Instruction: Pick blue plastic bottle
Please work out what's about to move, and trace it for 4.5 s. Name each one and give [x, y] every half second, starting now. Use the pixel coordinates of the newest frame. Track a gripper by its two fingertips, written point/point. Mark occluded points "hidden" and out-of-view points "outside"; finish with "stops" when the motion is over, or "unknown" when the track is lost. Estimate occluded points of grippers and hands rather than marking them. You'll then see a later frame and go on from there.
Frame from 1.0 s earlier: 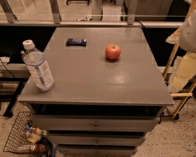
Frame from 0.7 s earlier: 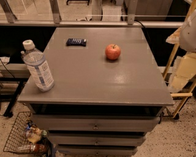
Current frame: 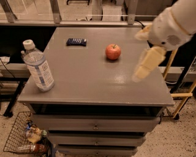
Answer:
clear plastic bottle with blue and white label: [39, 67] [39, 67] [39, 67] [39, 67] [39, 67] [39, 67] [39, 67] [37, 68] [31, 71] [29, 65]
robot gripper: [135, 80]/[136, 36] [104, 72]/[106, 33] [103, 72]/[105, 33] [85, 83]/[87, 43] [61, 94]/[67, 53] [51, 94]/[59, 55] [40, 94]/[50, 55] [30, 90]/[41, 55] [22, 80]/[31, 59] [20, 72]/[29, 54]

